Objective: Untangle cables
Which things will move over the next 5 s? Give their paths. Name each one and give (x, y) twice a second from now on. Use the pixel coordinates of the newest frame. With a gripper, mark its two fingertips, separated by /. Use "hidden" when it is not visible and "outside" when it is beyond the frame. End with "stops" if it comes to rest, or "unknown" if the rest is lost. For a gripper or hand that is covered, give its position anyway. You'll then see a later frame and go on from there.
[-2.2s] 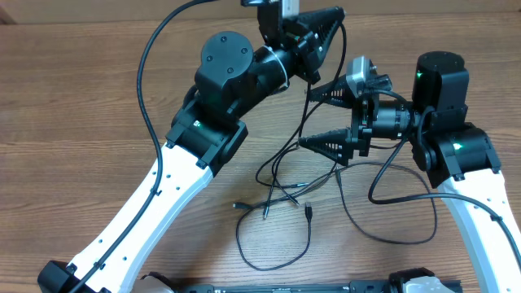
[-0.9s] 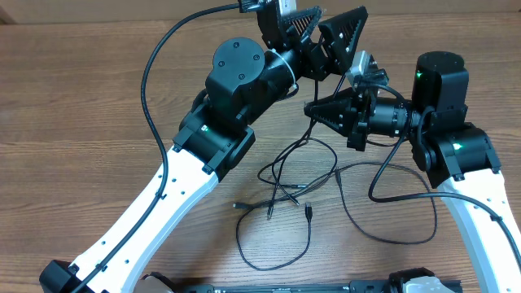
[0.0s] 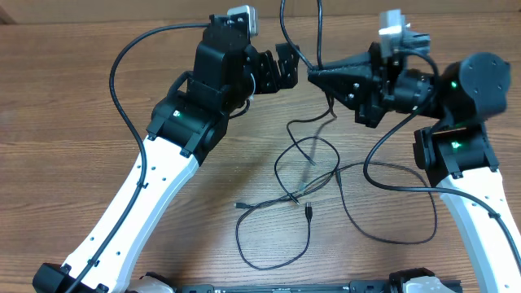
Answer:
black cable with slim silver plugs: (316, 75) (327, 72) (344, 42) (350, 42) (356, 41) (378, 52) (425, 75) (446, 90) stops
robot's left gripper: (253, 59)/(296, 53) (243, 89)/(286, 84) (239, 102)/(282, 99) (240, 104)/(282, 102) (245, 103)/(288, 103) (250, 105)/(292, 106) (258, 109)/(300, 113) (271, 113)/(309, 126) stops
robot's right gripper: (314, 69)/(314, 69) (329, 42)/(329, 42) outside outside outside outside (482, 27)/(482, 27) outside outside (505, 73)/outside (509, 44)/outside

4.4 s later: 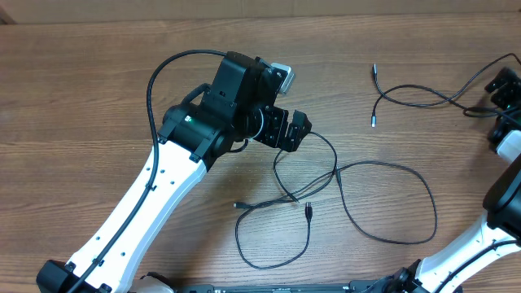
robot's left gripper: (271, 113)/(310, 127) (272, 111)/(310, 127) (268, 110)/(307, 125) (240, 107)/(283, 113) (227, 103)/(271, 106) stops
robot's right gripper: (510, 72)/outside (502, 52)/outside (488, 54)/outside (404, 104)/(428, 107) (351, 154)/(382, 155) (337, 183)/(367, 184) (333, 173)/(361, 171) (329, 161)/(357, 164) (320, 165)/(348, 168) (321, 164)/(352, 164) (321, 158)/(352, 158)

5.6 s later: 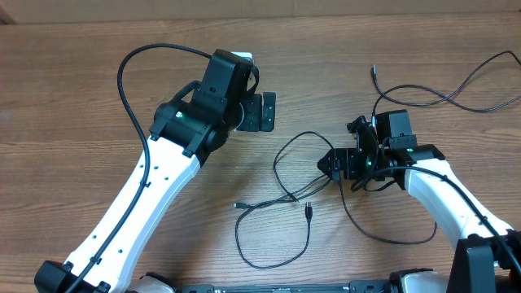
black USB cable: (287, 198) (287, 198) (286, 198) (284, 200) (282, 196) (289, 171) (311, 135) (335, 98) (344, 62) stops
thin dark grey cable: (362, 198) (362, 198) (362, 198) (362, 198) (362, 197) (362, 191) (366, 179) stops
robot's left gripper: (226, 102)/(270, 106) (226, 102)/(270, 106) (226, 102)/(270, 106) (226, 102)/(270, 106) (226, 102)/(270, 106) (226, 102)/(270, 106) (226, 102)/(270, 106) (226, 102)/(270, 106) (226, 102)/(270, 106) (226, 102)/(270, 105) (242, 103)/(284, 106)
robot's right gripper: (321, 165)/(349, 165) (315, 174)/(341, 174) (316, 163)/(340, 162) (327, 169)/(328, 169) (329, 168)/(329, 168) (333, 139)/(333, 139) (347, 96)/(347, 96) (361, 62)/(361, 62) (359, 32)/(359, 32) (356, 39)/(356, 39) (355, 42)/(355, 42)

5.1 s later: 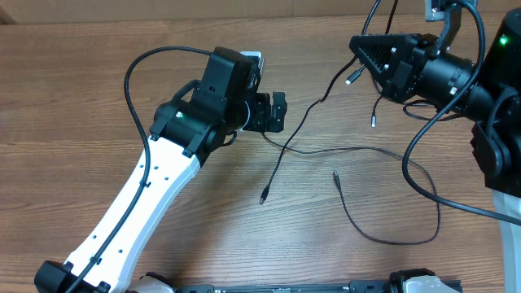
black USB cable: (345, 65) (337, 73) (333, 75) (331, 75) (325, 75) (309, 82) (292, 95) (293, 93) (293, 115) (296, 108) (290, 92)
robot's left gripper: (245, 103)/(286, 107) (290, 112)/(318, 138) (301, 105)/(317, 133) (306, 116)/(306, 116) (309, 101)/(309, 102) (295, 106)/(295, 106) (294, 87)/(294, 87) (301, 58)/(301, 59) (306, 73)/(306, 73) (305, 78)/(305, 78) (262, 39)/(262, 39)
robot's right gripper: (355, 42)/(355, 42) (347, 49)/(347, 49) (338, 56)/(338, 56) (341, 52)/(341, 52) (348, 51)/(348, 51) (361, 63)/(361, 63) (349, 84)/(349, 84) (315, 106)/(317, 105) (293, 101)/(313, 96) (315, 64)/(347, 68) (389, 49)/(425, 51)

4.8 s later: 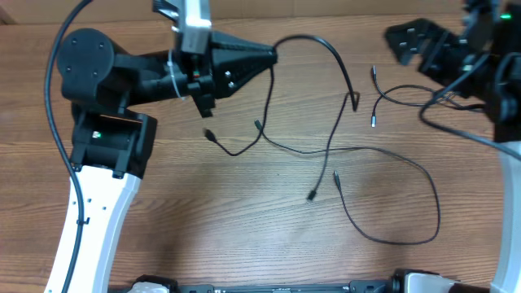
black USB cable: (297, 104) (278, 73) (288, 72) (295, 76) (300, 83) (307, 91) (314, 92) (331, 86) (369, 80) (393, 92) (411, 103)
robot's left gripper: (274, 56)/(274, 56) (251, 19)/(251, 19) (272, 28)/(273, 28) (280, 33)/(281, 34) (296, 34)/(296, 34) (315, 37)/(315, 37) (304, 30)/(309, 32) (256, 30)/(296, 40) (235, 80)/(276, 85) (239, 113)/(277, 113) (247, 114)/(286, 120)
robot's right gripper: (392, 35)/(427, 53) (359, 88)/(387, 57) (330, 85)/(353, 32) (329, 85)/(351, 33) (300, 121)/(308, 66) (293, 105)/(299, 80) (299, 87)/(299, 86) (324, 52)/(325, 51) (395, 42)/(396, 42) (409, 54)/(410, 54) (431, 69)/(432, 70)

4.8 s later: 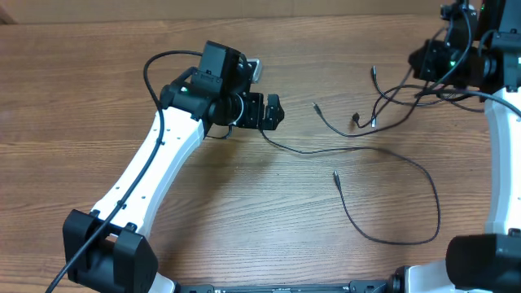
black USB cable: (399, 94) (430, 115) (445, 120) (467, 129) (472, 131) (470, 141) (467, 150) (464, 158) (458, 158) (451, 156) (446, 155)
robot's left gripper: (248, 113)/(284, 116) (251, 110)/(294, 122) (247, 108)/(290, 120) stops
robot's right gripper: (416, 62)/(417, 62) (458, 78)/(458, 78) (479, 91)/(479, 91) (503, 102)/(504, 102) (516, 107)/(517, 108) (518, 134)/outside (506, 128)/outside (489, 149)/(517, 178) (478, 165)/(497, 200) (456, 155)/(460, 186) (459, 154)/(459, 191)

